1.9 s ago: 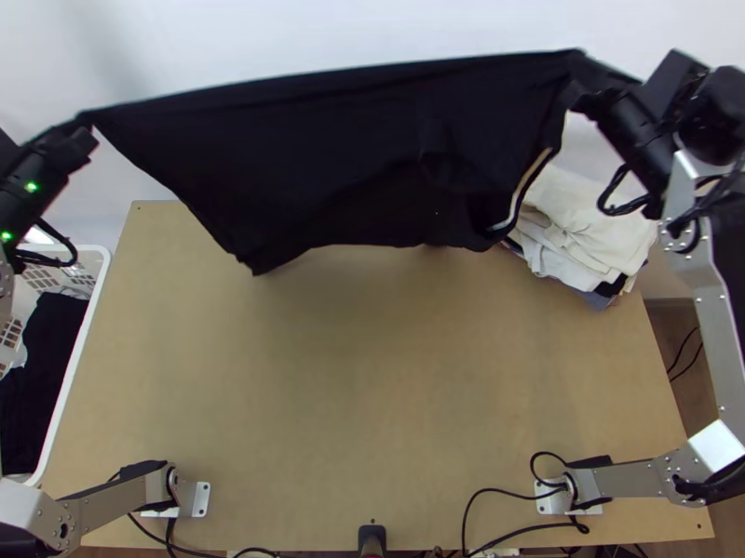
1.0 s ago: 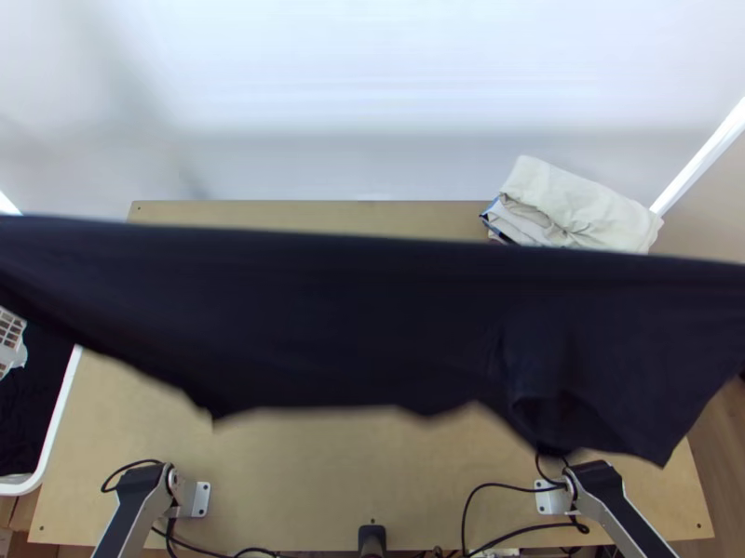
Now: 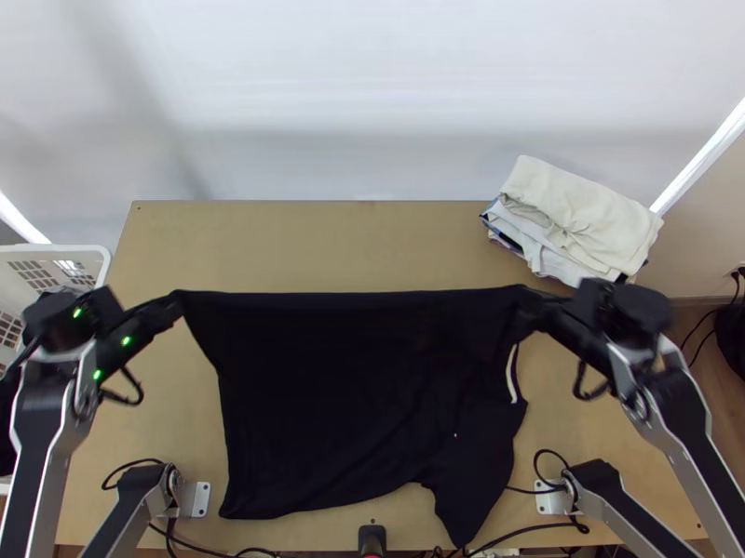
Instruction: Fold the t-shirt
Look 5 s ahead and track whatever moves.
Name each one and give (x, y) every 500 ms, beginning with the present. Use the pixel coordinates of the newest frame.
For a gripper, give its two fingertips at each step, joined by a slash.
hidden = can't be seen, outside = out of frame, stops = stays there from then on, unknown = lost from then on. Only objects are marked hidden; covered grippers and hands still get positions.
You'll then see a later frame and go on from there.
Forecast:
black t-shirt: (365, 394) (363, 389) (348, 353) (348, 355) (348, 357) (348, 360) (349, 369) stops
robot's left gripper: (166, 299)/(200, 284) (195, 284)/(221, 267) (203, 249)/(203, 249) (210, 248)/(210, 248) (197, 269)/(226, 244) (187, 299)/(217, 274) (194, 323)/(219, 303) (211, 336)/(211, 336) (194, 332)/(194, 332) (198, 333)/(198, 333) (195, 339)/(195, 339)
robot's right gripper: (512, 282)/(512, 282) (475, 262)/(475, 262) (457, 233)/(457, 233) (459, 227)/(459, 227) (467, 238)/(467, 238) (478, 254)/(478, 254) (479, 296)/(479, 296) (477, 326)/(477, 326) (498, 386)/(498, 386) (491, 428)/(491, 428) (477, 429)/(477, 429)

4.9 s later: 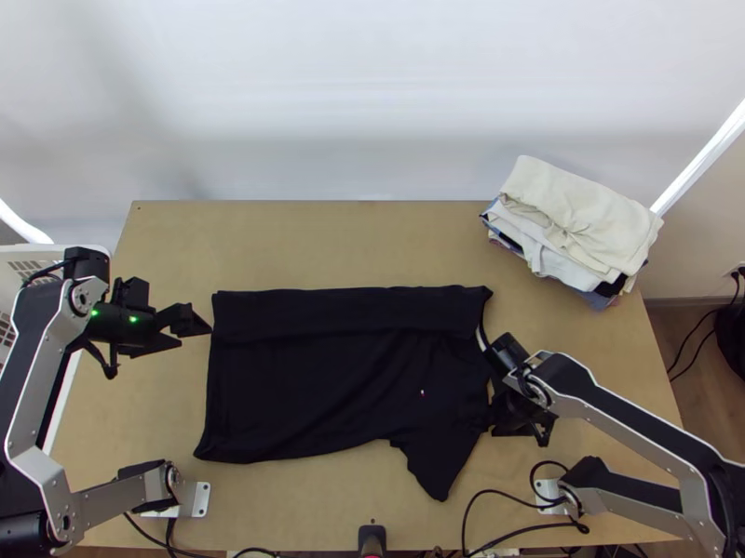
black t-shirt: (349, 372) (349, 372) (349, 372) (349, 372) (349, 372) (349, 371) (348, 370) (348, 359) (348, 346) (348, 334) (348, 327)
robot's left gripper: (196, 336)/(196, 336) (187, 407)/(187, 407) (192, 453)/(192, 453) (195, 459)/(195, 459) (206, 447)/(206, 447) (198, 441)/(198, 441) (202, 421)/(202, 421) (199, 370)/(230, 384) (203, 323)/(236, 328) (196, 301)/(229, 297) (209, 297)/(209, 297)
robot's right gripper: (479, 430)/(479, 430) (477, 425)/(477, 425) (477, 424)/(477, 424) (477, 424)/(477, 424) (477, 421)/(477, 421) (485, 412)/(485, 412) (473, 399)/(473, 399) (476, 368)/(476, 368) (475, 318)/(475, 318) (466, 288)/(466, 288) (463, 272)/(463, 272)

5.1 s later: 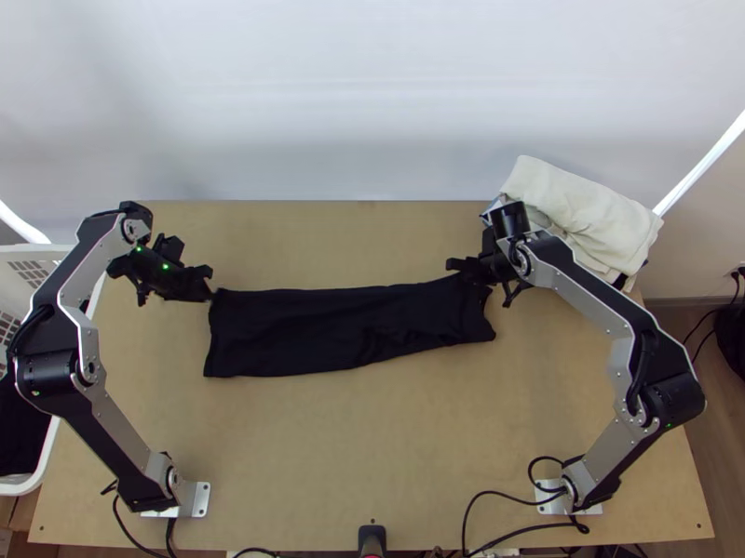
black t-shirt: (348, 327) (348, 327) (348, 327) (349, 327) (284, 330) (310, 326) (332, 324) (347, 321) (352, 320) stops
robot's left gripper: (209, 298)/(209, 298) (194, 308)/(194, 308) (210, 335)/(210, 335) (243, 327)/(243, 327) (171, 328)/(171, 328) (245, 310)/(245, 310) (317, 297)/(317, 297) (374, 298)/(374, 298) (402, 251)/(402, 251) (319, 205)/(319, 205) (292, 200)/(292, 200)
robot's right gripper: (464, 271)/(464, 271) (482, 237)/(482, 237) (475, 239)/(475, 239) (473, 231)/(473, 231) (473, 231)/(473, 231) (471, 231)/(471, 231) (472, 231)/(472, 231) (470, 234)/(470, 234) (456, 263)/(456, 263) (415, 297)/(415, 297) (409, 306)/(409, 306)

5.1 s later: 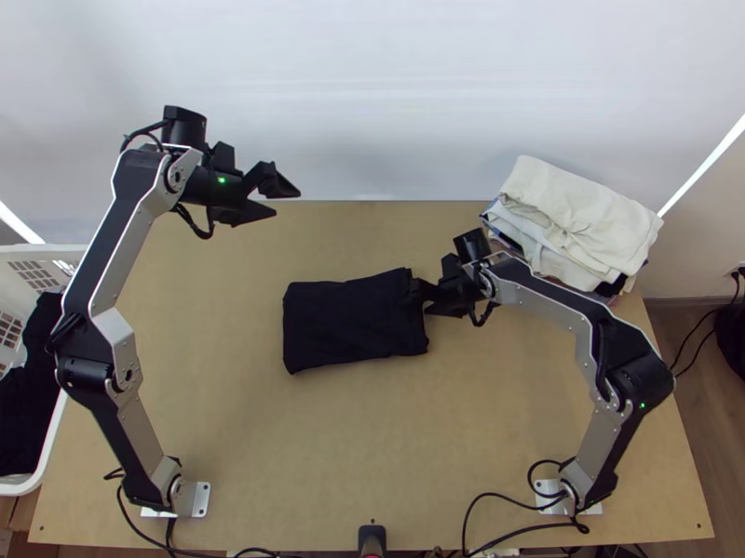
black t-shirt: (354, 321) (389, 270) (425, 218) (488, 159) (544, 125) (559, 135) (580, 147) (569, 181) (571, 194) (572, 199) (572, 200)
robot's left gripper: (289, 202)/(289, 202) (277, 197)/(277, 197) (262, 196)/(262, 196) (257, 201)/(257, 201) (255, 200)/(255, 200) (252, 200)/(252, 200) (252, 200)/(252, 200) (255, 201)/(255, 201) (255, 201)/(255, 201) (253, 201)/(253, 201) (244, 198)/(244, 198)
robot's right gripper: (411, 304)/(411, 304) (374, 309)/(374, 309) (402, 227)/(402, 227) (515, 119)/(515, 119) (556, 98)/(556, 98) (583, 111)/(583, 111) (607, 125)/(607, 125) (598, 174)/(598, 174) (613, 185)/(613, 185) (689, 189)/(689, 189) (611, 143)/(611, 143)

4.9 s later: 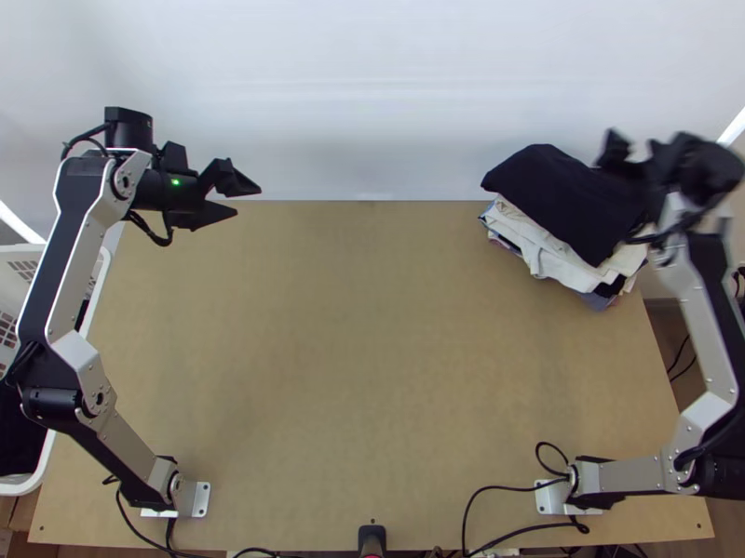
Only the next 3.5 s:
robot's left gripper: (249, 199)/(249, 199) (203, 181)/(203, 181) (165, 162)/(165, 162) (88, 149)/(88, 149) (2, 129)/(2, 129) outside (82, 325)/(82, 325) (121, 340)/(121, 340)
robot's right gripper: (628, 131)/(628, 131) (622, 185)/(622, 185) (640, 144)/(640, 144) (573, 160)/(573, 160) (691, 71)/(691, 71) outside (657, 315)/(657, 315) (579, 329)/(579, 329)

